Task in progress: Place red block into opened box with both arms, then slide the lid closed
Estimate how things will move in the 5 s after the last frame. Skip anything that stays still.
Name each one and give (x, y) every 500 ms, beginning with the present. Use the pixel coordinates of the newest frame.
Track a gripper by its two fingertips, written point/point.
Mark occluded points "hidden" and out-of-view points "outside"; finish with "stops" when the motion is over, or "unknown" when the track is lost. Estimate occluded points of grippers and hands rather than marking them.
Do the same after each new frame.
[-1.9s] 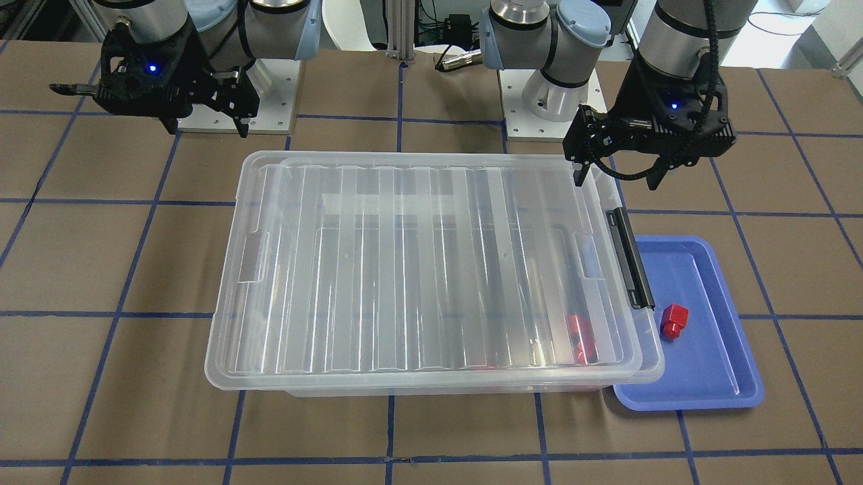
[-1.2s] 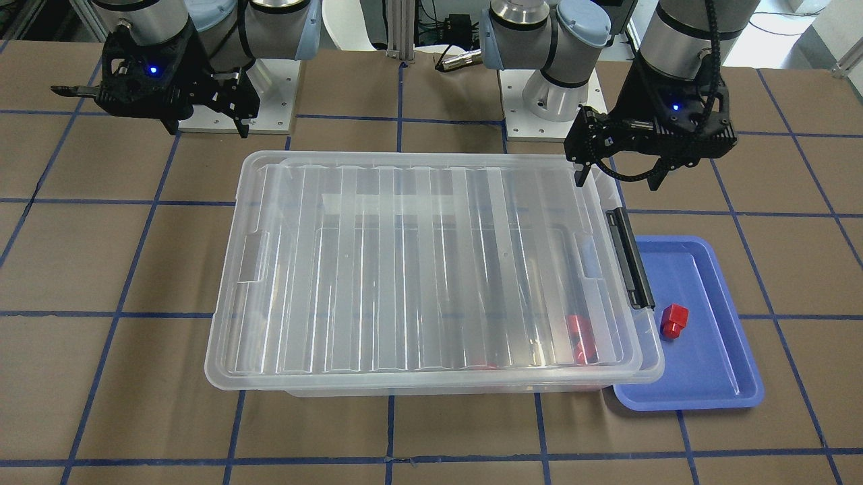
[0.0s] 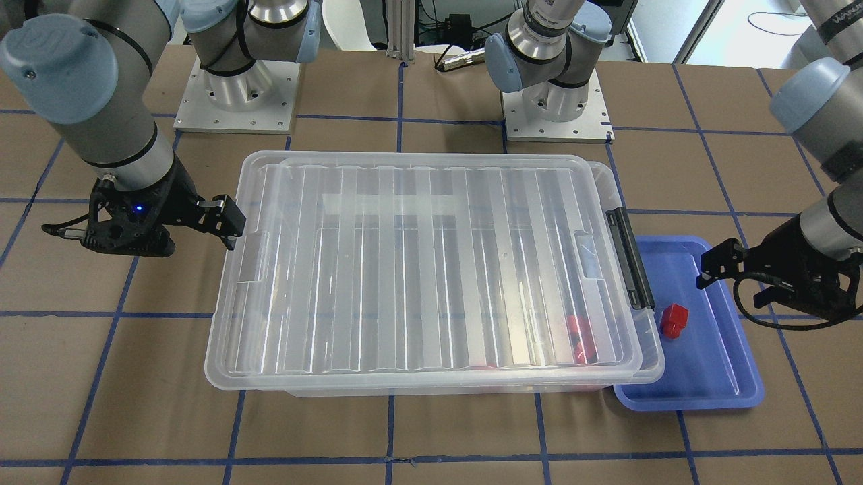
red block: (674, 321) (674, 321) (674, 321) (675, 321) (676, 321) (687, 318) (702, 308) (659, 290) (616, 272) (593, 277) (571, 282)
clear plastic lid: (422, 264) (422, 264) (422, 264) (409, 264) (393, 264) (376, 264) (357, 264) (336, 263) (315, 261) stops
robot's left gripper: (750, 304)/(698, 286) (718, 327)/(670, 312) (702, 330)/(657, 317) (695, 331)/(653, 319) (679, 327)/(662, 322) (691, 326)/(673, 322) (724, 309)/(704, 305) (688, 280)/(664, 277) (621, 273)/(600, 270) (592, 282)/(572, 279) (576, 282)/(558, 279)
robot's right gripper: (230, 244)/(168, 240) (237, 258)/(178, 254) (237, 269)/(179, 266) (229, 274)/(169, 272) (216, 275)/(156, 273) (187, 277)/(126, 274) (167, 276)/(105, 274) (141, 274)/(79, 273) (123, 272)/(60, 271) (117, 271)/(54, 270) (117, 266)/(53, 265)

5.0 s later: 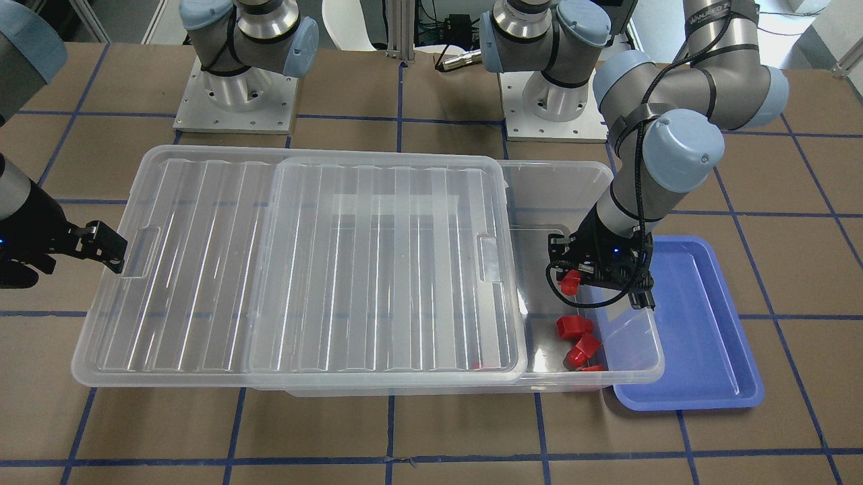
red block: (572, 282) (561, 289) (550, 296) (542, 302) stops
clear plastic lid: (310, 261) (316, 260) (322, 258) (326, 257) (326, 257) (326, 257) (326, 257) (327, 257) (334, 258) (346, 259) (380, 260)
robot's left gripper: (578, 281)/(559, 278) (571, 283)/(553, 280) (584, 289)/(547, 283) (610, 292)/(558, 284) (634, 271)/(576, 262) (665, 220)/(599, 210) (675, 193)/(607, 184) (665, 190)/(597, 182) stops
robot's right gripper: (118, 267)/(54, 266) (115, 241)/(48, 240) (107, 175)/(36, 170) (106, 162)/(35, 158) (103, 182)/(34, 179) (95, 220)/(26, 220) (92, 246)/(26, 249) (108, 259)/(46, 263) (121, 257)/(61, 260) (145, 262)/(87, 263) (183, 267)/(125, 265)

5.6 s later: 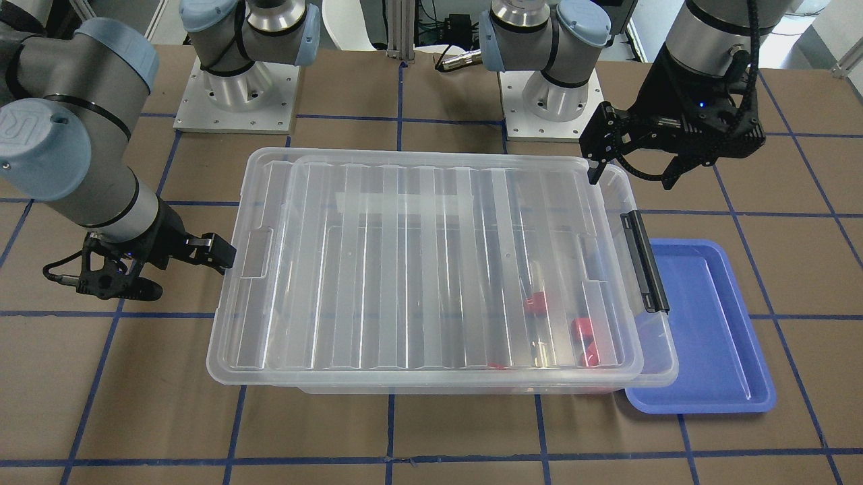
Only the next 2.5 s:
robot's right gripper: (224, 269)/(167, 262) (236, 269)/(180, 263) (217, 262)/(156, 255) (217, 189)/(150, 180) (230, 159)/(163, 150) (233, 147)/(166, 138)

